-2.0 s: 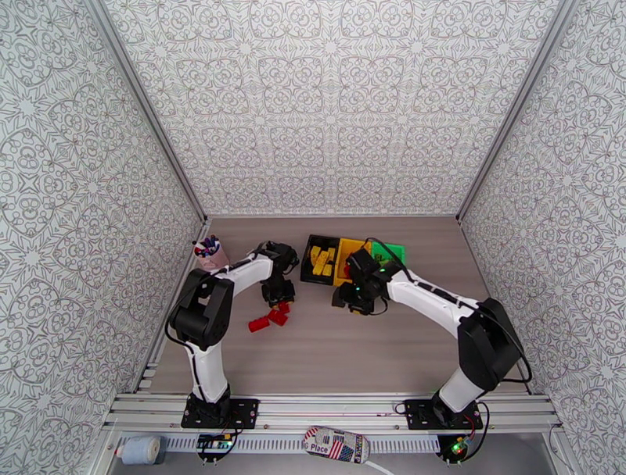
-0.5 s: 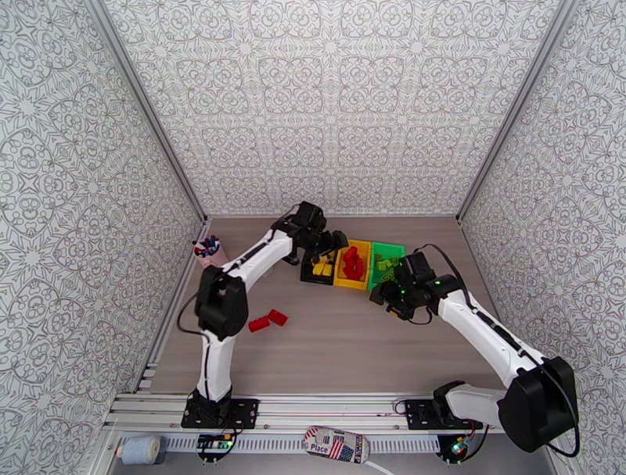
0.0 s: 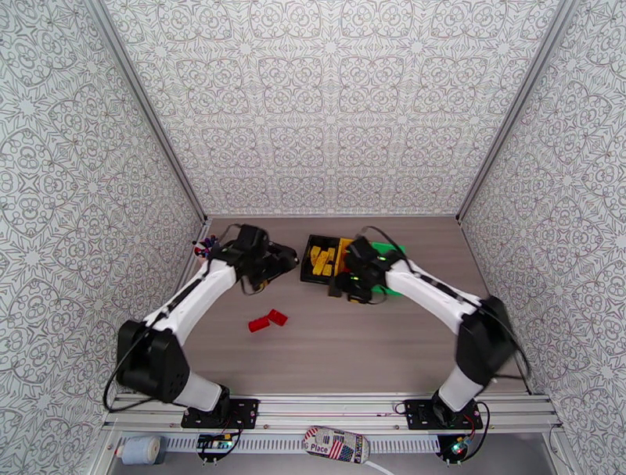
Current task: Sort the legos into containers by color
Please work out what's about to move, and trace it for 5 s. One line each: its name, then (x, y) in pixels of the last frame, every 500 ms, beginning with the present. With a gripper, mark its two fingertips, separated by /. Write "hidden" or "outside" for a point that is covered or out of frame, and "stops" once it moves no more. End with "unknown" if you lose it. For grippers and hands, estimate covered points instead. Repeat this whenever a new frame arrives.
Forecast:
red lego brick: (278, 317) (278, 317) (278, 317) (279, 317) (302, 311) (352, 281) (355, 271) (355, 269) hidden hidden hidden
left gripper: (262, 285)/(291, 266) (220, 325)/(247, 297) (219, 346)/(242, 313) (219, 346)/(242, 314) (230, 336)/(256, 308) (267, 301)/(301, 284) (274, 285)/(306, 270) (247, 308)/(280, 291) (242, 331)/(274, 309) (246, 332)/(275, 311) (253, 325)/(280, 307)
right gripper: (334, 292)/(354, 301) (281, 313)/(296, 307) (274, 325)/(289, 316) (273, 323)/(287, 315) (295, 316)/(311, 310) (343, 281)/(366, 283) (347, 263)/(369, 266) (342, 259)/(366, 264) (326, 282)/(355, 283) (325, 291)/(357, 291) (332, 293)/(362, 293)

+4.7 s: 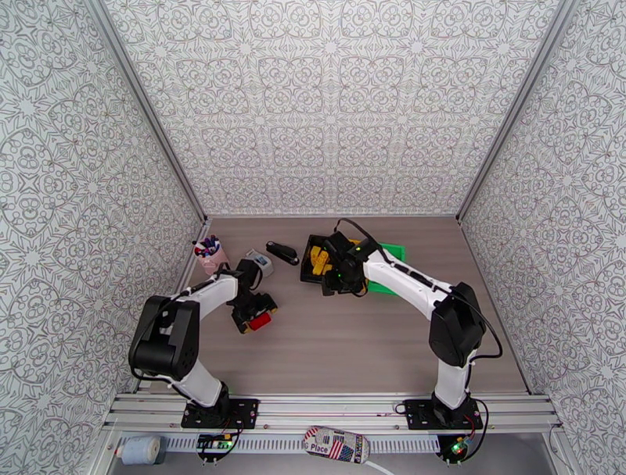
long red lego brick: (259, 322) (268, 314) (277, 306) (287, 298) (325, 269) (344, 258) stops
left gripper: (247, 330)/(275, 311) (256, 322)/(283, 305) (265, 313)/(291, 299) (274, 304)/(299, 293) (313, 276)/(335, 263) (328, 264)/(351, 247) (306, 259)/(333, 242) (246, 260)/(281, 249) (198, 277)/(239, 266) (191, 298)/(235, 285) (192, 295)/(234, 282)
right gripper: (327, 292)/(359, 292) (335, 293)/(365, 294) (344, 294)/(371, 296) (352, 295)/(377, 298) (370, 303)/(394, 310) (380, 309)/(405, 318) (396, 297)/(423, 308) (415, 275)/(447, 289) (422, 276)/(462, 289) (419, 287)/(468, 299) (411, 283)/(457, 290)

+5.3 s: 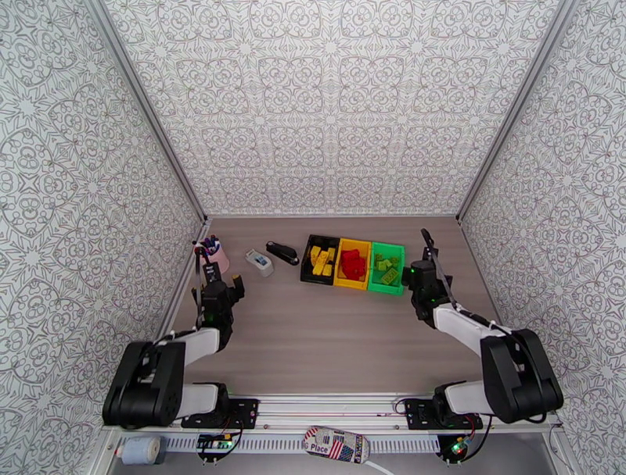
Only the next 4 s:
left gripper: (196, 290)/(237, 278) (203, 283)/(243, 274) stops

